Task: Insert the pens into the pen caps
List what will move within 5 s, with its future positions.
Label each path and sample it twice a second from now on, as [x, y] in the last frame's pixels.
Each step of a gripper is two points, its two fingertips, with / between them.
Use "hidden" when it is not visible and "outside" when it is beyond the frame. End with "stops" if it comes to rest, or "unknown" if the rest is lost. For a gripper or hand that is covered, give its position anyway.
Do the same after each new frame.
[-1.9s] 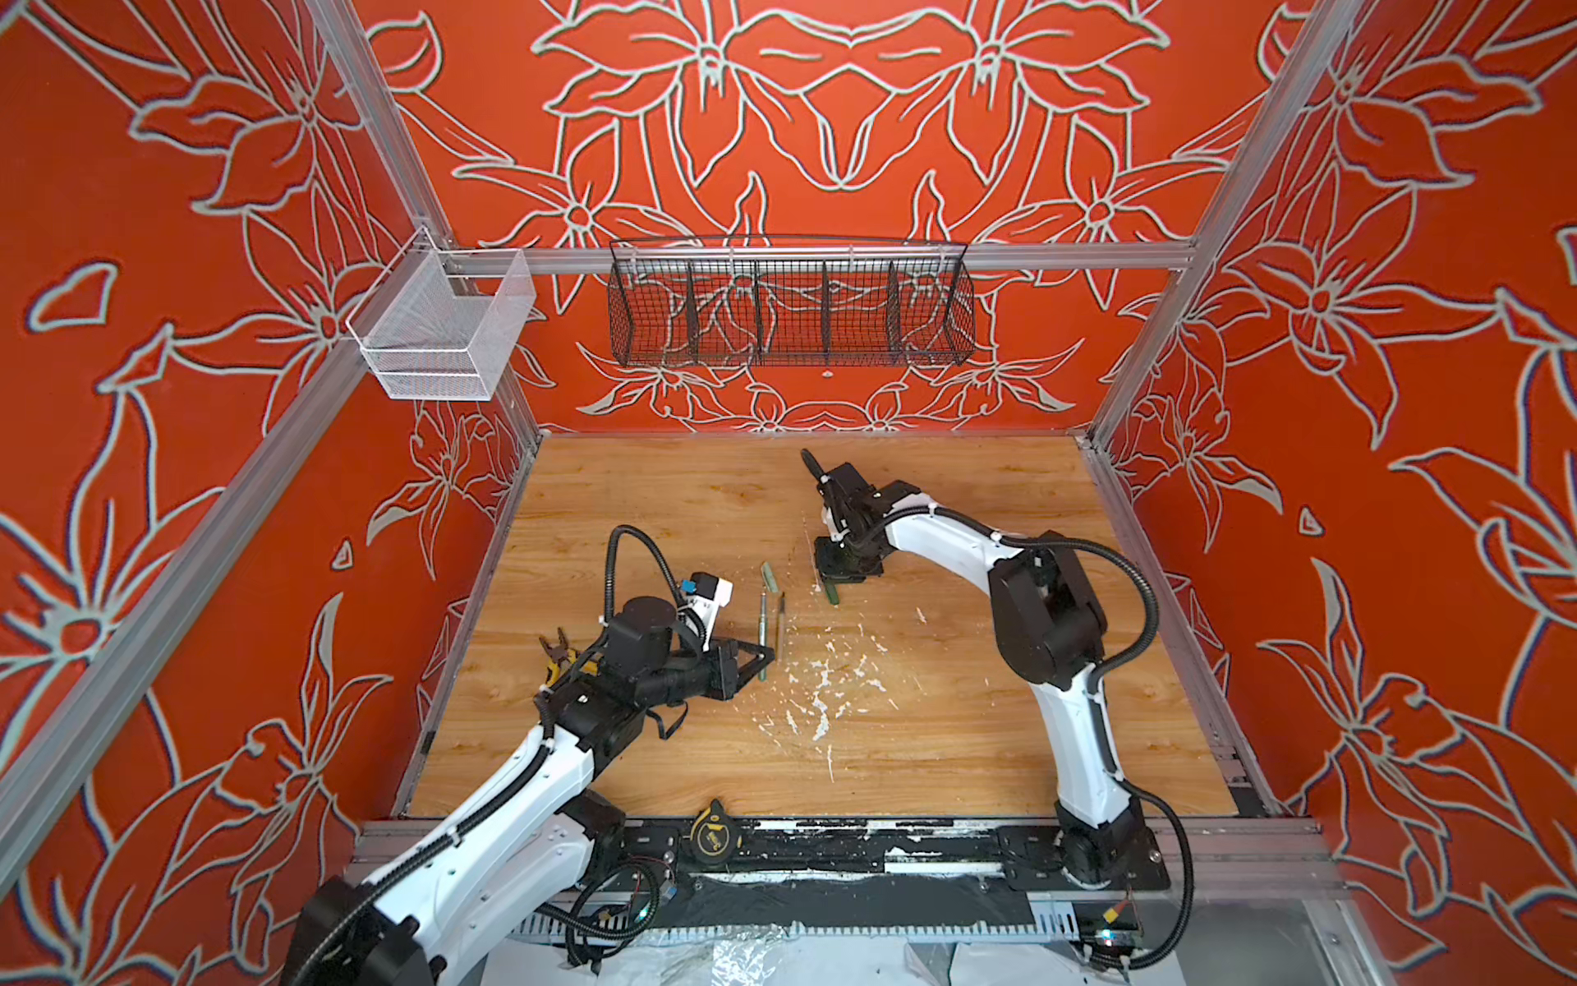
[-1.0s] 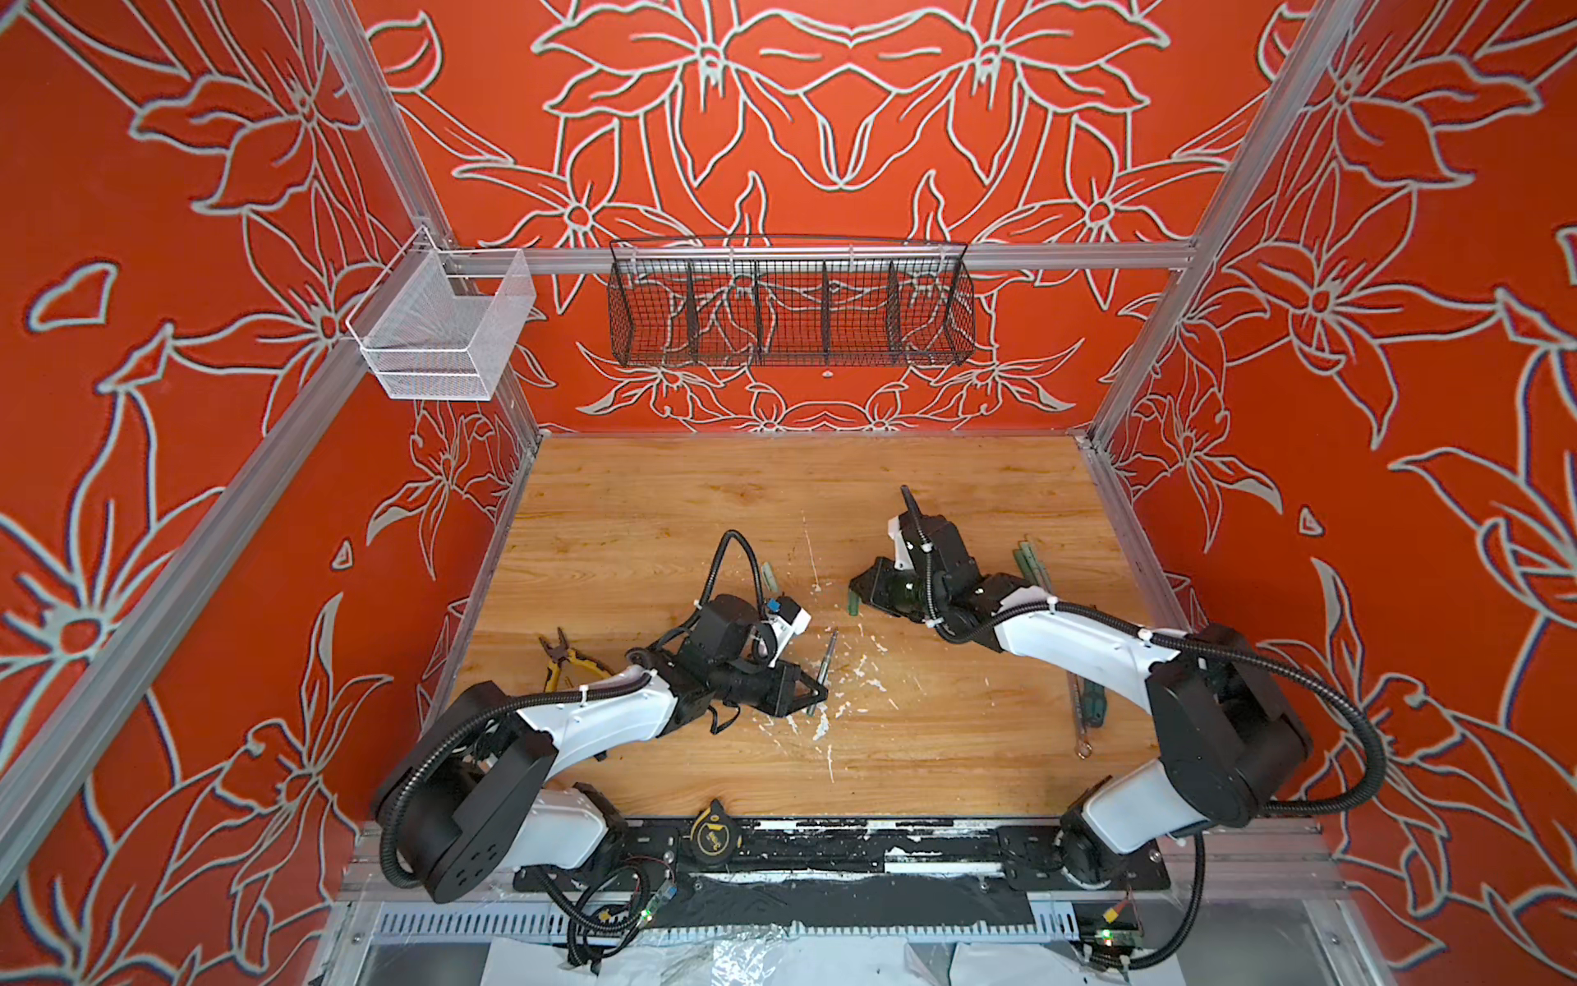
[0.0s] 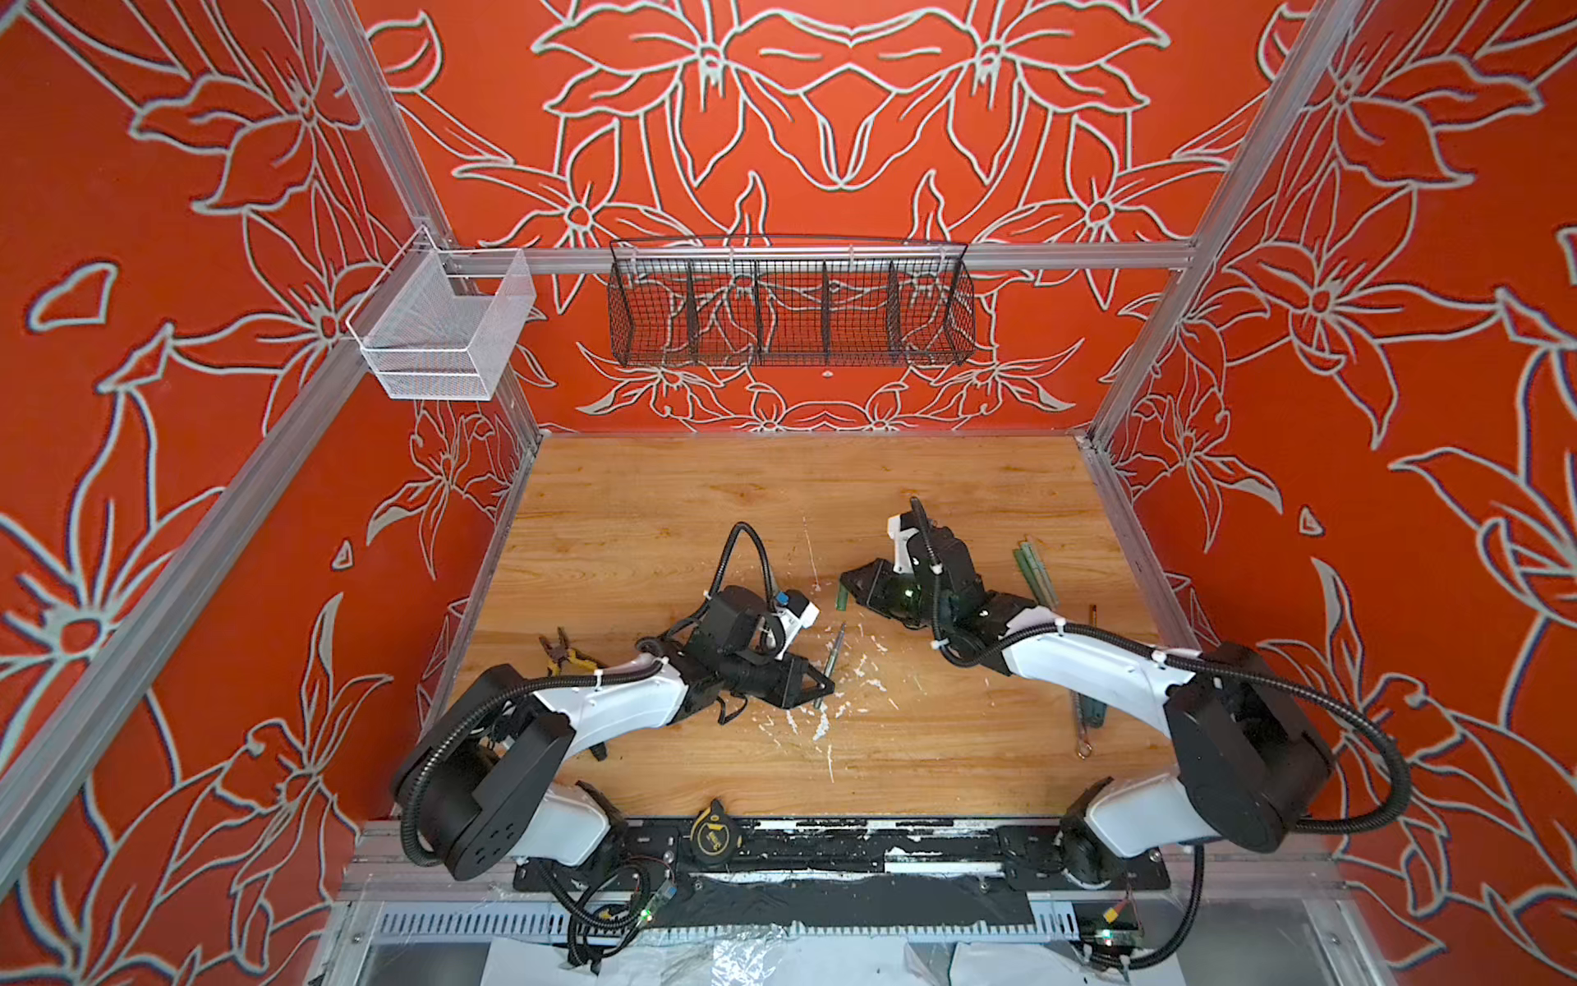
dark green pen: [833, 658] [830, 652] [827, 647] [825, 643] [825, 643] [825, 643] [825, 643] [823, 638] stops

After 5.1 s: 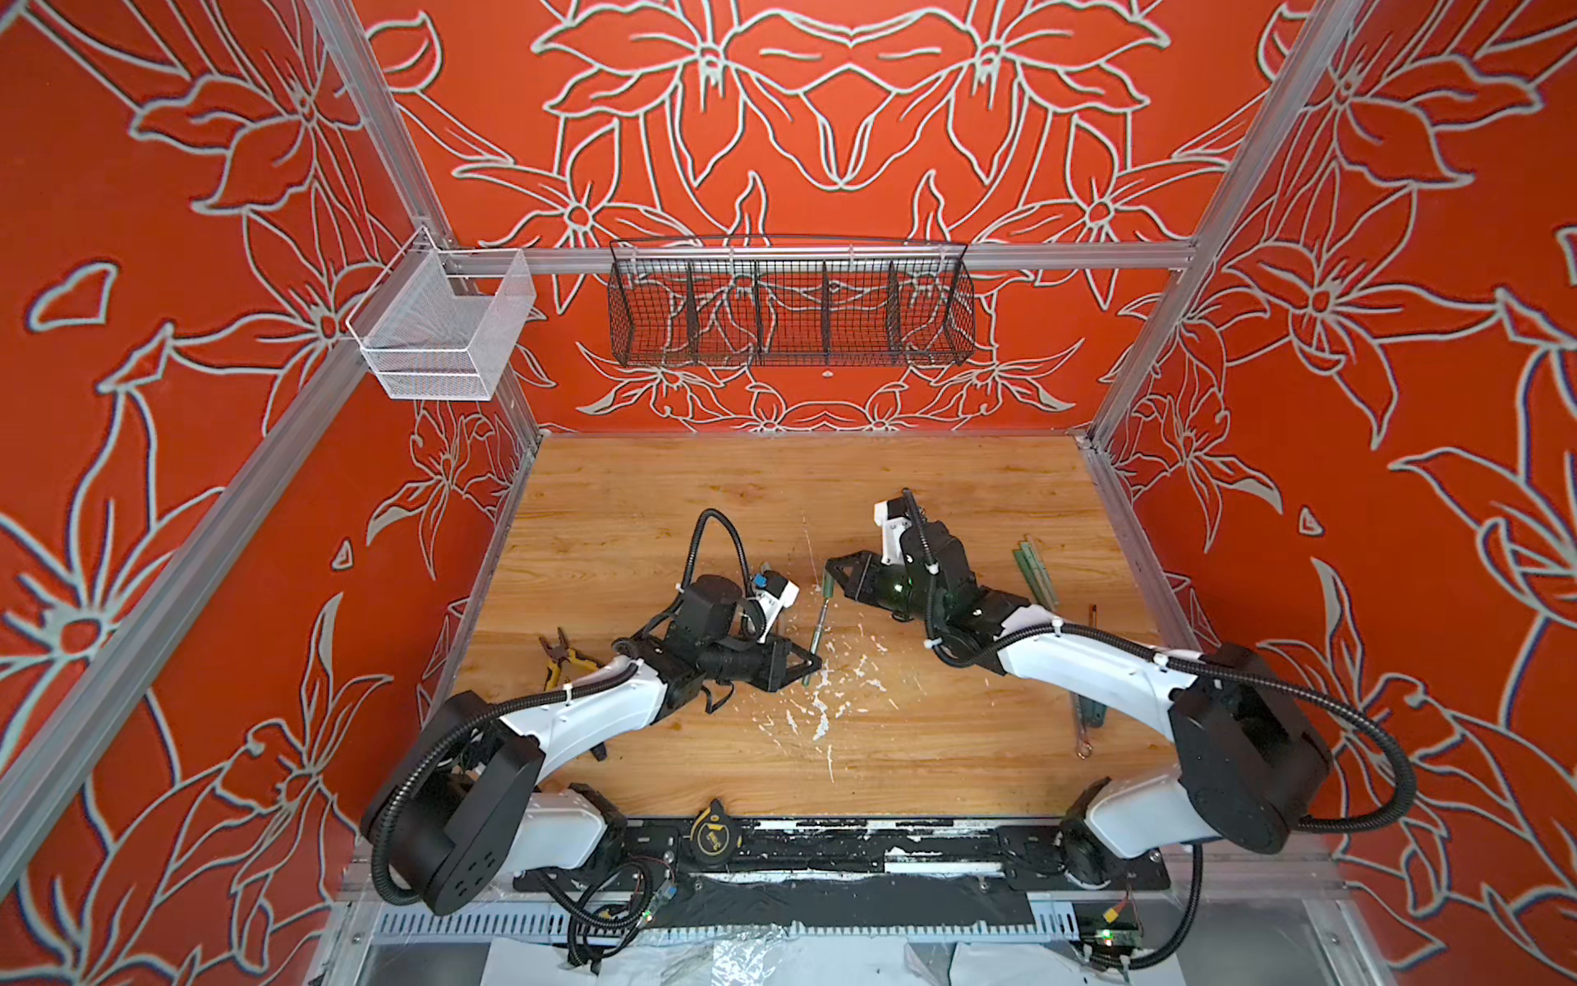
dark green pen cap: [828, 587] [823, 586] [816, 591] [816, 599] [829, 604] [843, 616] [844, 617] [841, 616] stops

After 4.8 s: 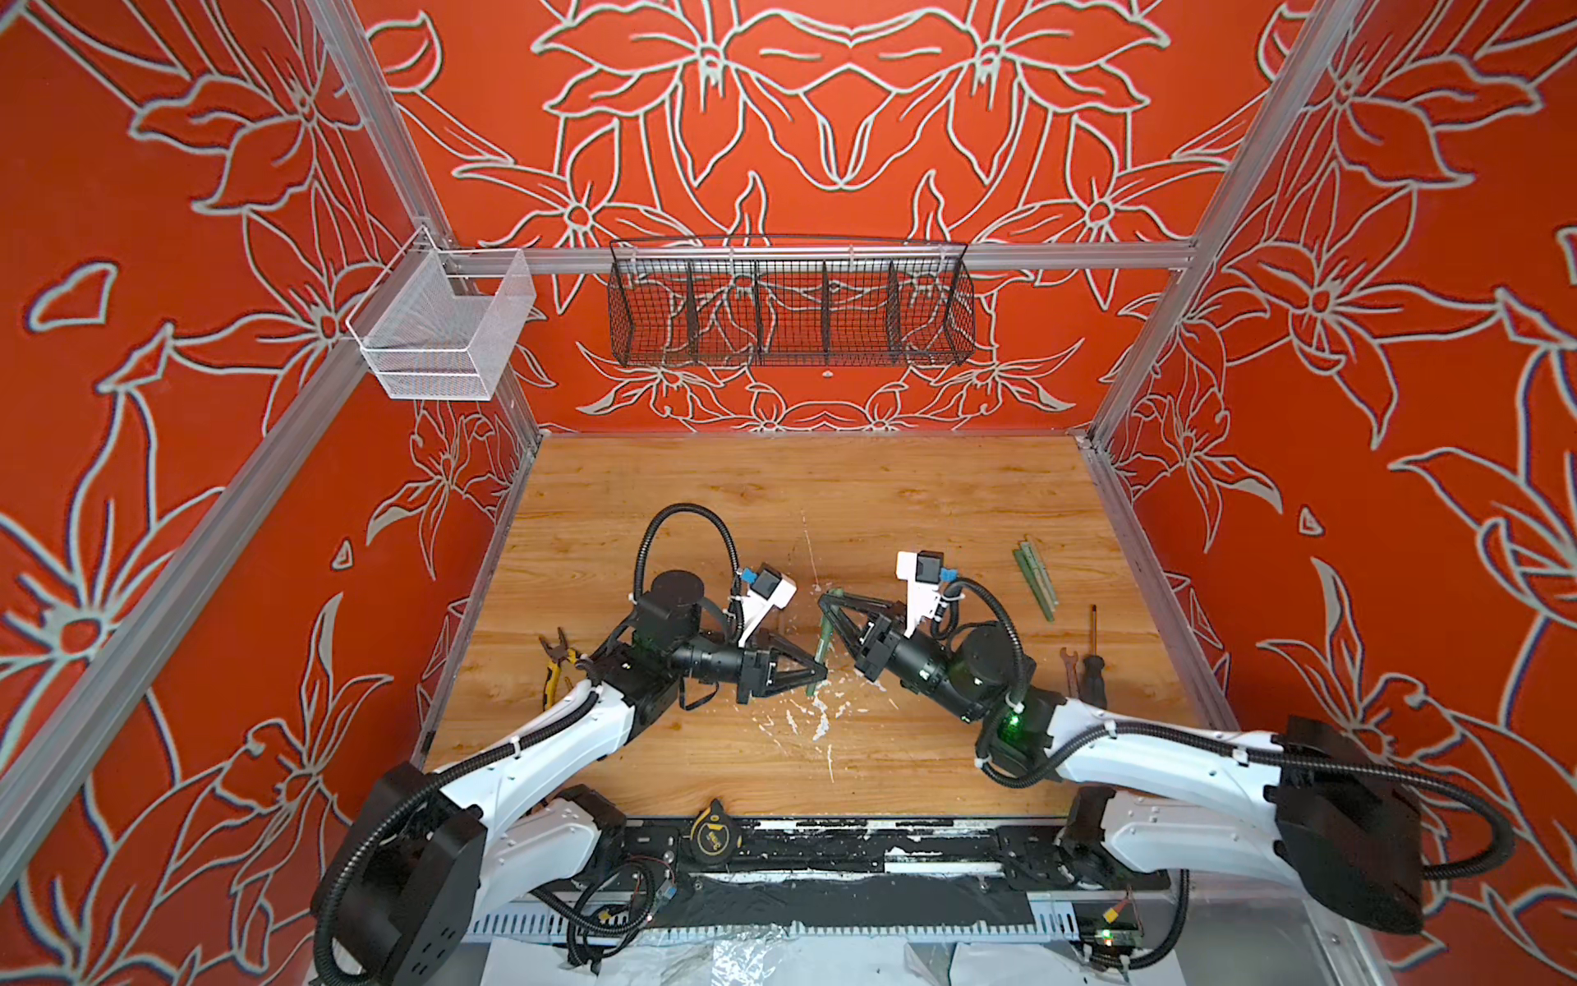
dark green pen: [821, 651] [823, 639] [887, 635] [950, 617] [995, 603] [1030, 604] [1032, 604] [1032, 604] [1032, 604] hidden [1032, 604]
dark green pen cap: [830, 624] [833, 612] [893, 610] [950, 594] [990, 581] [1020, 579] stops
left gripper: [825, 668]/[825, 678] [828, 652]/[828, 662] [799, 592]/[814, 628] [762, 585]/[795, 620] [741, 597]/[782, 625] [737, 597]/[779, 626] [735, 597]/[779, 624] [729, 611]/[741, 650] [722, 620]/[709, 670] stops
right gripper: [821, 592]/[823, 601] [827, 582]/[828, 592] [890, 570]/[892, 583] [943, 566]/[952, 573] [979, 565]/[991, 566] [1003, 567]/[1017, 566] [968, 567]/[997, 561] [862, 589]/[885, 600] [780, 613]/[798, 627] [766, 625]/[788, 622] [766, 628]/[782, 626]

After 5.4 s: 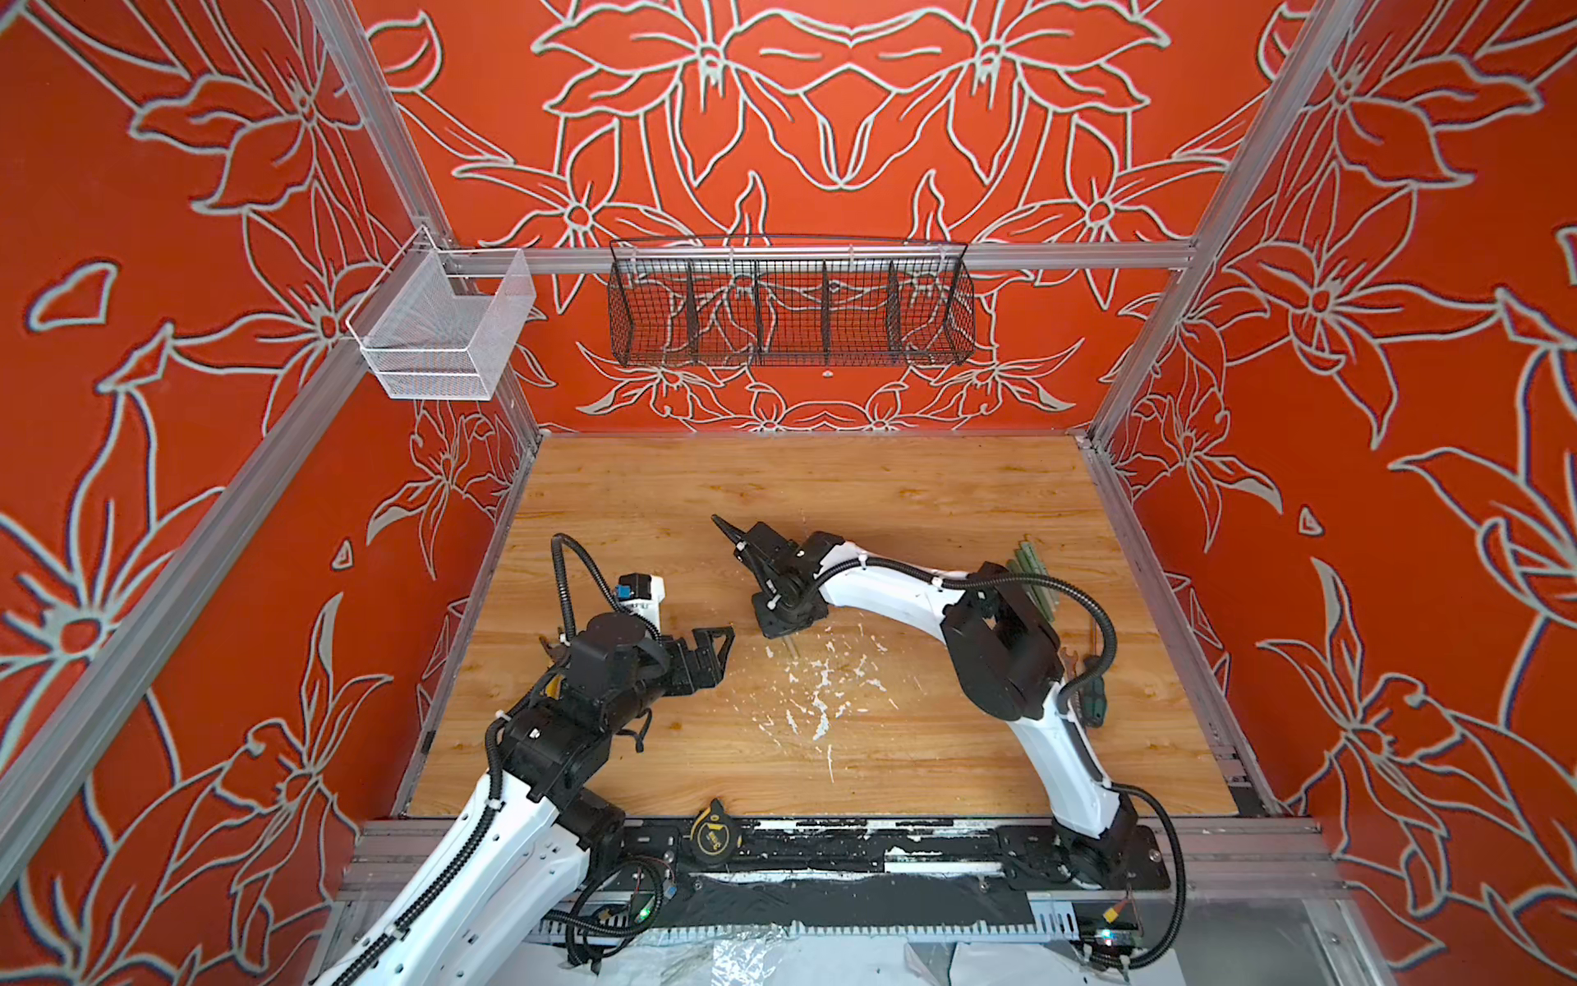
beige pen: [776, 621] [767, 608] [755, 592] [755, 592] [761, 590] [721, 586] [695, 597] [692, 604] [701, 605] [716, 608] [772, 631]
light green pen cap: hidden hidden [771, 577] [771, 577] [771, 577] hidden hidden [771, 577] hidden hidden [860, 604]
left gripper: [732, 631]/[722, 673] [749, 629]/[740, 659] [766, 627]/[762, 644] [771, 619]/[773, 629] [769, 612]/[774, 622] [733, 611]/[733, 621] [711, 626]/[709, 636] [709, 634]/[706, 643] [716, 635]/[713, 644] [728, 637]/[725, 647] [781, 657]/[778, 666]
right gripper: [766, 631]/[779, 631] [760, 616]/[770, 619] [754, 598]/[760, 606] [755, 595]/[760, 605] [756, 592]/[764, 606] [748, 572]/[764, 589] [754, 579]/[779, 580] [764, 580]/[783, 576] [770, 580]/[784, 578] [780, 585]/[792, 585] [836, 592]/[847, 599]

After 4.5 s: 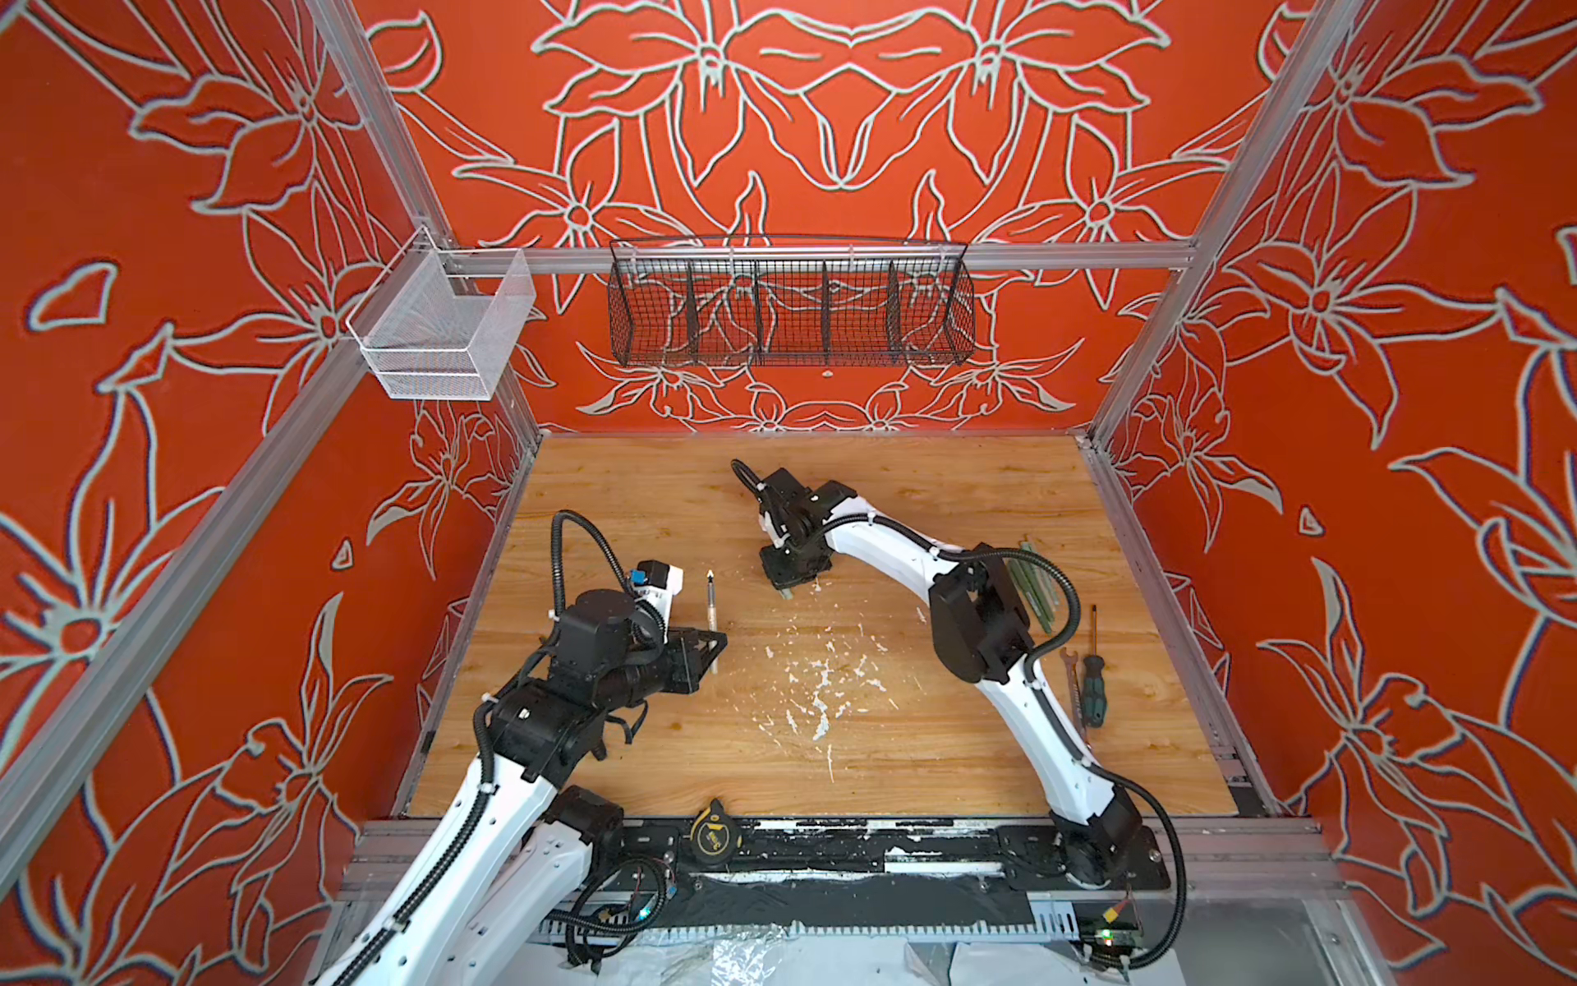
beige pen: [712, 606] [768, 629] [813, 652] [842, 665] [850, 656] [850, 651] [849, 647] [848, 644] stops
left gripper: [724, 636]/[722, 646] [777, 655]/[775, 665] [818, 676]/[816, 686] [844, 687]/[840, 697] [850, 678]/[846, 688] [850, 673]/[848, 683] [849, 670]/[846, 680] [848, 668]/[843, 678] stops
right gripper: [776, 584]/[788, 584] [833, 591]/[843, 598] [863, 589]/[871, 599] [871, 583]/[875, 593] [864, 582]/[869, 592] stops

